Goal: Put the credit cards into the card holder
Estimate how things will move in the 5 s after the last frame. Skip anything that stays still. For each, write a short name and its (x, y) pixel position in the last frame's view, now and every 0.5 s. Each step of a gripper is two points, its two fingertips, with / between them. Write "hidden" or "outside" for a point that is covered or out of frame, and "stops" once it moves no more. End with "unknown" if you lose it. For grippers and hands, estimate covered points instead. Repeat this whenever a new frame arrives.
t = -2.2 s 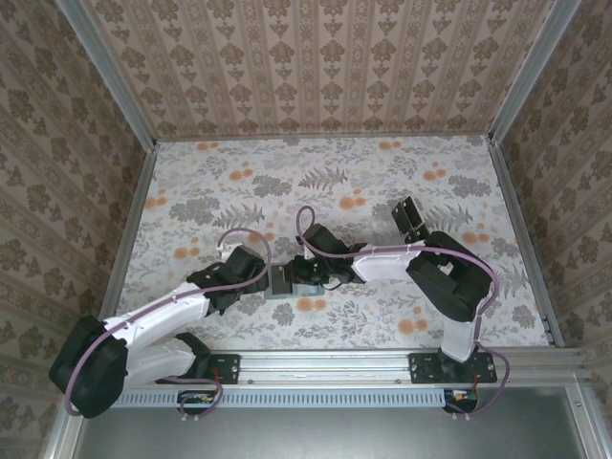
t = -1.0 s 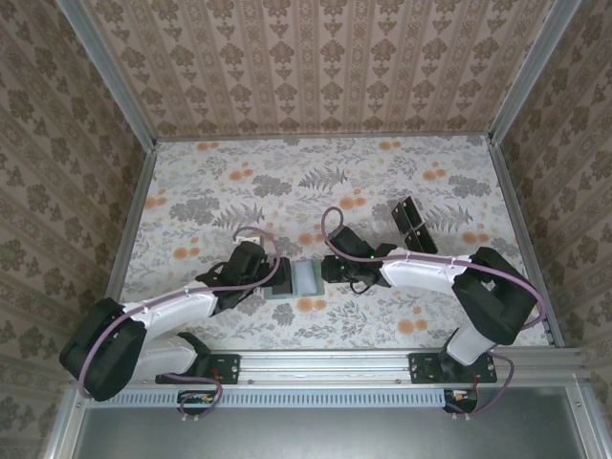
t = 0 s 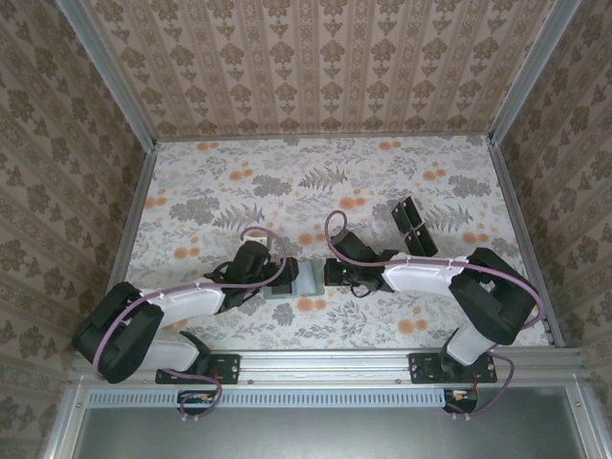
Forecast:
green card holder: (295, 279) (295, 278) (301, 277) (311, 276) (322, 275) (328, 274) stops
robot's left gripper: (263, 266)/(292, 264) (265, 263)/(293, 260) (275, 263)/(303, 261) (293, 261)/(321, 261) (312, 261)/(339, 263) (317, 262)/(345, 263) (324, 265)/(351, 267) (326, 265)/(353, 267) (300, 244)/(328, 242) (276, 251)/(308, 251) (279, 252)/(310, 254)
robot's right gripper: (327, 273)/(327, 273) (324, 275)/(324, 275) (323, 276)/(323, 276) (334, 273)/(334, 273) (339, 270)/(339, 270) (343, 265)/(352, 268) (362, 254)/(374, 258) (364, 259)/(372, 263) (344, 280)/(344, 280) (338, 278)/(338, 278) (336, 280)/(336, 280)

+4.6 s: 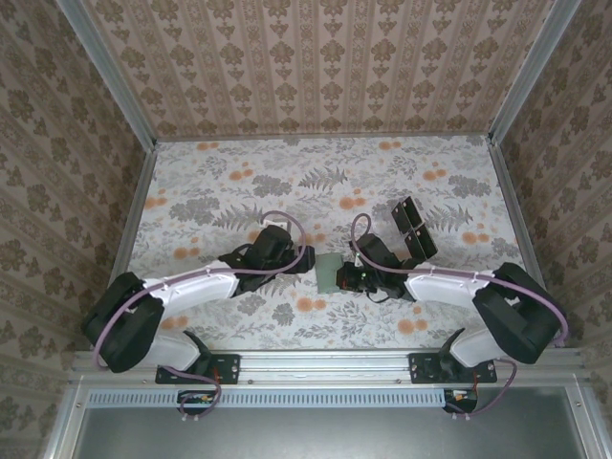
robot's left gripper: (277, 252)/(308, 253) (279, 252)/(311, 255) (285, 253)/(316, 257) stops
robot's right gripper: (337, 279)/(337, 279) (336, 280)/(336, 280) (335, 280)/(335, 280) (334, 279)/(334, 279) (339, 254)/(350, 255) (345, 261)/(354, 261) (350, 261)/(350, 261) (345, 262)/(345, 262) (334, 263)/(334, 263) (332, 266)/(332, 266) (330, 266)/(330, 266)

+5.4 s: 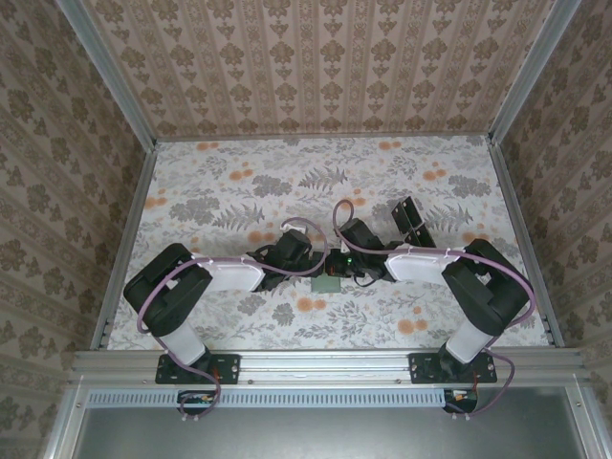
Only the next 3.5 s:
clear stand with black cards: (404, 241) (404, 241) (404, 241) (404, 241) (404, 241) (404, 241) (404, 241) (387, 243)
robot's left gripper: (286, 253)/(317, 258) (285, 254)/(316, 258) (280, 250)/(311, 253) (257, 207)/(289, 205) (202, 188)/(236, 183) (162, 213)/(197, 205) (185, 224)/(218, 223) (184, 219)/(218, 218)
robot's right gripper: (327, 268)/(327, 268) (326, 270)/(326, 270) (319, 266)/(332, 267) (329, 212)/(357, 216) (427, 166)/(458, 184) (451, 202)/(483, 217) (438, 207)/(471, 218) (416, 210)/(449, 214)

